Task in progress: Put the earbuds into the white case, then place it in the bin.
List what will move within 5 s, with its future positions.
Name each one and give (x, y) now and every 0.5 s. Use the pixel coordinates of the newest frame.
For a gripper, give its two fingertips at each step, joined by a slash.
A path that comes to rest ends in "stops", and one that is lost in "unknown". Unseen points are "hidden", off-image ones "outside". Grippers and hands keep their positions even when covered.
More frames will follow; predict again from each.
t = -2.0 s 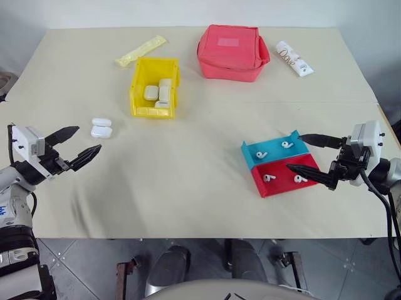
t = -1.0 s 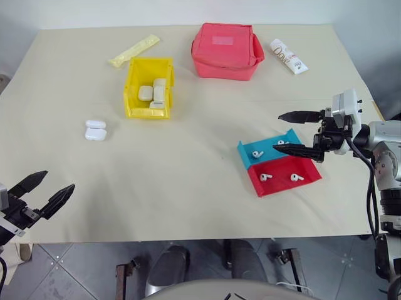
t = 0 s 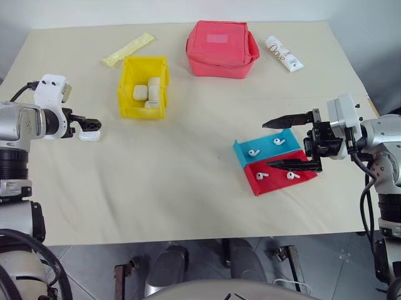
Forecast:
white earbud charging case: (91, 131) (93, 130) (93, 130) (95, 121) (100, 98) (149, 128) (184, 141) (193, 154) (198, 161) (200, 165) (200, 166)
left gripper: (97, 126)/(101, 124) (93, 128)/(106, 136) (93, 127)/(108, 135) (94, 118)/(110, 127) (97, 97)/(117, 105) (146, 123)/(163, 142) (180, 132)/(195, 158) (189, 144)/(204, 170) (194, 151)/(210, 178) (196, 155)/(213, 180) (196, 156)/(213, 182)
right gripper: (262, 126)/(265, 163) (261, 127)/(264, 165) (261, 127)/(264, 165) (265, 128)/(268, 165) (276, 129)/(275, 163) (297, 140)/(286, 169) (344, 178)/(323, 201) (316, 165)/(299, 194) (299, 164)/(289, 188) (297, 166)/(291, 182) (297, 167)/(291, 182)

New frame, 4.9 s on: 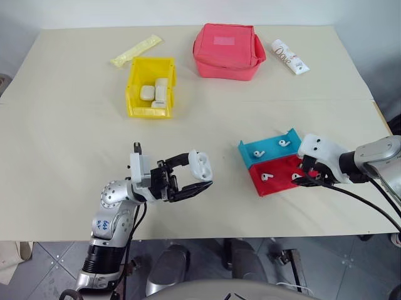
white earbud charging case: (200, 166) (199, 166) (200, 166) (207, 160) (213, 155) (216, 152) (218, 152) (219, 153) (215, 147) (209, 139) (199, 139)
white earbud: (298, 178) (298, 178) (292, 173) (266, 156) (240, 141) (225, 138) (223, 142) (224, 145) (219, 140) (212, 133) (203, 133)
left gripper: (197, 156)/(213, 182) (195, 156)/(212, 181) (196, 156)/(213, 181) (205, 149)/(218, 176) (211, 145)/(223, 173) (215, 143)/(225, 171) (217, 144)/(228, 172) (217, 144)/(227, 172) (212, 138)/(223, 165) (206, 132)/(217, 156) (196, 132)/(210, 155)
right gripper: (298, 167)/(291, 181) (296, 169)/(292, 182) (290, 168)/(286, 177) (262, 151)/(259, 161) (235, 134)/(233, 145) (221, 131)/(219, 143) (220, 135)/(218, 147) (222, 139)/(220, 150) (228, 130)/(224, 155) (251, 116)/(241, 154) (265, 122)/(255, 155)

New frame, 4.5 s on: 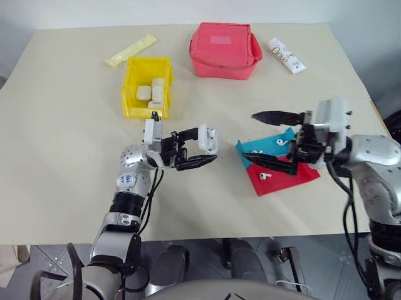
white earbud charging case: (209, 139) (199, 139) (190, 139) (185, 140) (185, 144) (186, 145) (184, 146) (184, 146) (185, 145) stops
white earbud: (212, 133) (203, 133) (193, 133) (187, 133) (186, 137) (187, 138) (186, 139) (185, 139) (186, 138) stops
white earbud: (257, 153) (258, 153) (258, 154) (257, 153) (255, 153) (254, 152) (254, 151) (254, 151) (253, 146) stops
left gripper: (206, 132)/(217, 156) (196, 132)/(210, 155) (187, 133)/(202, 154) (181, 135)/(197, 154) (180, 138)/(198, 157) (181, 140)/(200, 158) (179, 140)/(198, 159) (179, 141)/(198, 159) (180, 139)/(198, 157) stops
right gripper: (251, 116)/(241, 154) (265, 122)/(255, 155) (280, 127)/(269, 155) (282, 132)/(275, 150) (266, 135)/(263, 148) (254, 142)/(250, 154) (254, 143)/(251, 156) (254, 144)/(251, 156) (253, 136)/(250, 149) (252, 134)/(250, 147) (251, 136)/(251, 150)

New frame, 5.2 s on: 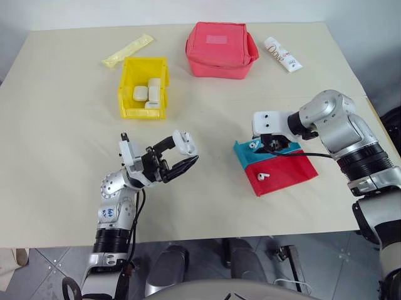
white earbud charging case: (185, 143) (184, 145) (183, 147) (186, 145) (200, 141) (214, 144) (217, 144) (219, 142) stops
white earbud: (186, 136) (185, 138) (183, 140) (187, 138) (203, 134) (218, 137) (222, 137) (224, 136) stops
white earbud: (254, 145) (253, 144) (253, 143) (249, 141) (240, 137) (225, 142) (219, 144) (222, 143) stops
left gripper: (180, 137)/(199, 156) (179, 139)/(197, 158) (178, 141)/(196, 160) (181, 139)/(200, 158) (197, 135)/(211, 156) (212, 136)/(224, 161) (216, 137)/(227, 162) (217, 136)/(229, 160) stops
right gripper: (252, 138)/(254, 152) (251, 139)/(253, 150) (250, 139)/(251, 147) (246, 138)/(247, 146) (240, 134)/(237, 142) (227, 140)/(222, 147) (221, 141)/(216, 148) (224, 141)/(218, 148) stops

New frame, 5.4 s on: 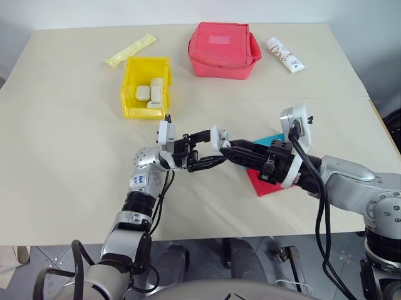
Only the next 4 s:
white earbud charging case: (219, 139) (218, 140) (219, 142) (220, 145) (222, 147) (224, 149) (219, 146) (197, 118) (155, 74)
left gripper: (217, 134)/(229, 157) (215, 136)/(227, 158) (217, 138)/(229, 161) (218, 139)/(229, 162) (221, 138)/(229, 162) (223, 137)/(229, 163) (219, 135)/(224, 159) (196, 111)/(204, 131) (148, 72)/(166, 81)
right gripper: (227, 141)/(220, 149) (226, 142)/(218, 151) (226, 143)/(219, 152) (222, 142)/(217, 149) (212, 138)/(209, 144) (202, 134)/(200, 138) (222, 140)/(221, 143) (247, 136)/(242, 150) (263, 131)/(253, 157)

